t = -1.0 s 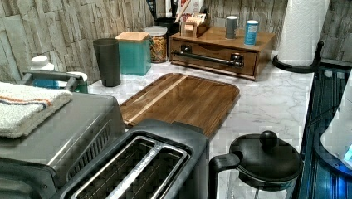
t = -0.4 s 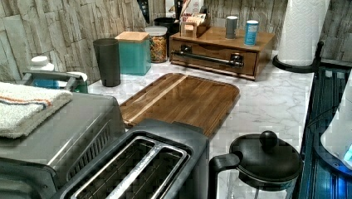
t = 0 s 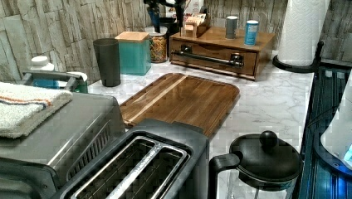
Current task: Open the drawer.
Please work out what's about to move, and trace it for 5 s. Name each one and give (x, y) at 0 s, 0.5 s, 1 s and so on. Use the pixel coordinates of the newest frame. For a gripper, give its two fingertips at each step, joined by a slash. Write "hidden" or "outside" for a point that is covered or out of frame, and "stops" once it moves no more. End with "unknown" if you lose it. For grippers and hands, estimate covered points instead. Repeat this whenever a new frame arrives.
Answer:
black robot gripper: (157, 32)/(181, 27) (176, 30)/(194, 24) (188, 31)/(202, 24) (189, 36)/(203, 28) (191, 41)/(204, 32) (192, 53)/(206, 43) (195, 60)/(208, 49) (191, 61)/(203, 50) (193, 67)/(205, 55) (192, 70)/(204, 58) (190, 70)/(203, 58)

